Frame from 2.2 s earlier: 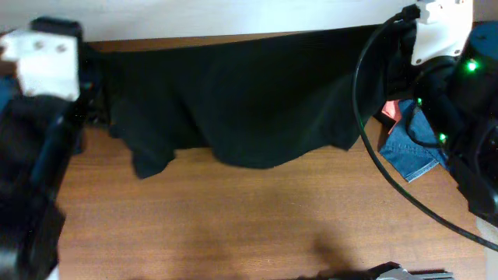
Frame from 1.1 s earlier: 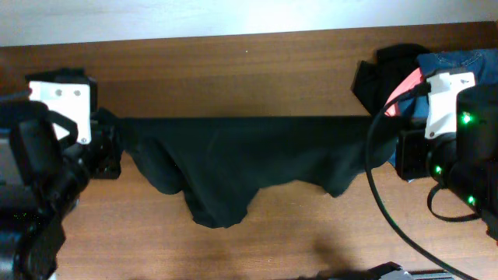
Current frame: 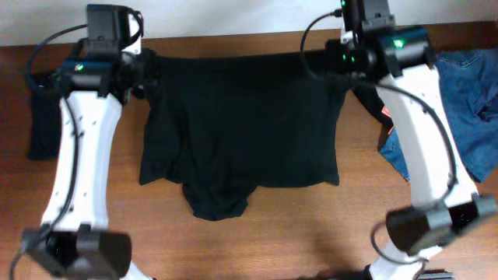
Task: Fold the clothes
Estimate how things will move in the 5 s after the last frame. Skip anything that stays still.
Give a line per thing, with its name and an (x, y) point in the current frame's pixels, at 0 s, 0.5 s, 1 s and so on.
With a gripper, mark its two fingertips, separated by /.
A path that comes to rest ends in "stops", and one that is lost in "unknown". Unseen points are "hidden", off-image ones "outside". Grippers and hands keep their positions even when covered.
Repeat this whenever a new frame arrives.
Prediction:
robot's left gripper: (141, 59)/(141, 59) (159, 54)/(159, 54) (145, 40)/(181, 43) (147, 56)/(181, 59) (188, 113)/(188, 113) (188, 134)/(188, 134) (189, 132)/(189, 132) (204, 138)/(204, 138) (175, 134)/(175, 134) (181, 131)/(181, 131) (172, 136)/(172, 136)
robot's right gripper: (344, 55)/(344, 55) (334, 43)/(334, 43) (310, 38)/(345, 34) (312, 72)/(347, 66) (332, 113)/(333, 113) (323, 129)/(323, 129) (324, 146)/(324, 146) (347, 162)/(347, 162) (333, 149)/(333, 149) (321, 137)/(321, 137) (324, 142)/(324, 142)

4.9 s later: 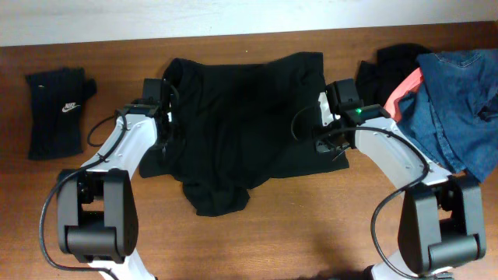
robot's left gripper: (171, 138)/(171, 138) (172, 134)/(172, 134) (171, 132)/(171, 132) (161, 130)/(161, 130) (152, 127)/(152, 127) (152, 125)/(152, 125) (148, 125)/(148, 125) (143, 95)/(147, 95) (182, 139)/(183, 138) (208, 178)/(208, 178) (208, 180)/(208, 180)
robot's right gripper: (323, 141)/(324, 141) (325, 141)/(325, 141) (322, 147)/(322, 147) (324, 152)/(324, 152) (342, 157)/(342, 157) (351, 161)/(351, 161) (352, 162)/(352, 162) (347, 160)/(353, 161) (336, 143)/(347, 144) (325, 110)/(325, 110) (315, 68)/(315, 68)

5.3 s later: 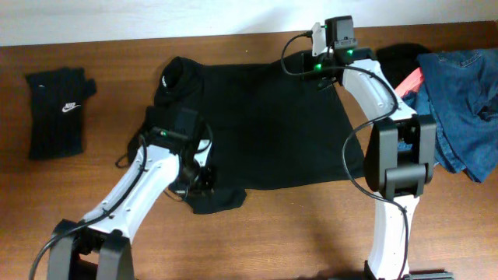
robot's left gripper: (208, 190)/(208, 190) (208, 196)/(208, 196) (205, 205)/(205, 205) (201, 208)/(201, 208) (201, 200)/(201, 200) (189, 216)/(189, 216) (161, 202)/(161, 202) (174, 197)/(174, 197) (178, 206)/(178, 206) (163, 186)/(165, 186) (151, 111)/(160, 108)
robot's right gripper: (303, 67)/(303, 67) (299, 71)/(299, 71) (297, 70)/(297, 70) (297, 71)/(297, 71) (306, 69)/(306, 69) (307, 68)/(307, 68) (307, 68)/(307, 68) (307, 68)/(307, 68) (307, 68)/(307, 68) (298, 65)/(311, 65) (310, 73)/(318, 73)

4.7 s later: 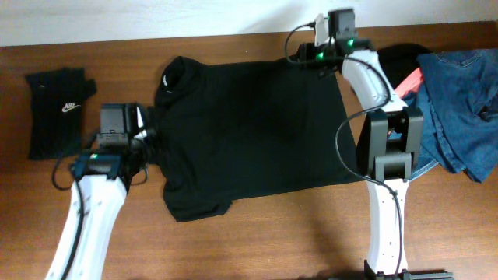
robot's left gripper: (150, 143)/(163, 137) (162, 96)/(162, 96) (180, 79)/(180, 79) (188, 86)/(188, 86) (185, 82)/(185, 82) (186, 86)/(186, 86) (185, 80)/(185, 80) (174, 71)/(174, 71) (144, 28)/(166, 31) (117, 41)/(150, 35) (192, 68)/(221, 70)
robot's right gripper: (298, 56)/(313, 56) (319, 94)/(319, 94) (325, 96)/(325, 96) (332, 140)/(333, 140) (324, 161)/(324, 161) (323, 163)/(324, 163) (323, 163)/(324, 163) (324, 164)/(324, 164) (323, 164)/(324, 164) (319, 124)/(348, 123) (334, 142)/(368, 140)

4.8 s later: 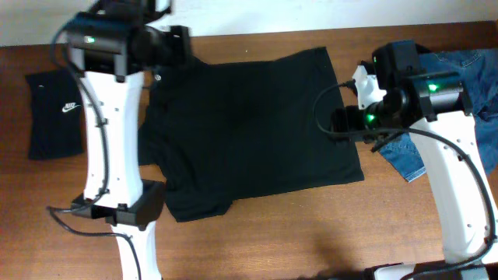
robot's left gripper: (166, 51)/(196, 49) (181, 119)/(213, 123) (159, 190)/(202, 190) (154, 201)/(193, 190) (163, 192)/(200, 180) (167, 195)/(203, 183) (165, 205)/(201, 193) (164, 209)/(200, 197) (164, 212)/(200, 200) (166, 217)/(202, 204) (167, 217)/(202, 204)
robot's right gripper: (330, 136)/(363, 134) (339, 153)/(378, 150) (345, 167)/(389, 165) (341, 170)/(381, 169) (355, 160)/(395, 165) (348, 165)/(387, 170) (343, 171)/(380, 174) (339, 169)/(374, 171) stops

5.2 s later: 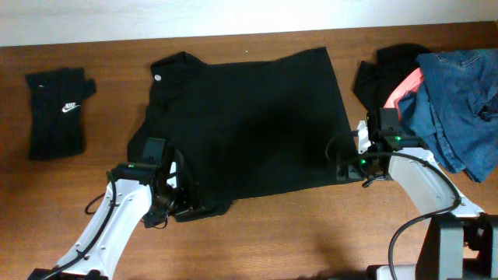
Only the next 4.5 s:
robot's left gripper: (167, 217)/(202, 205) (168, 220)/(202, 205) (169, 223)/(202, 208) (170, 219)/(203, 204) (173, 215)/(200, 203) (175, 219)/(199, 208) (185, 213)/(191, 210) (188, 216)/(188, 216) (186, 194)/(186, 194) (184, 194)/(184, 194)
robot's right gripper: (340, 171)/(375, 171) (339, 165)/(373, 165) (338, 166)/(372, 166) (338, 166)/(372, 166) (345, 167)/(365, 167) (343, 167)/(367, 167) (343, 167)/(367, 167) (354, 167)/(354, 167) stops

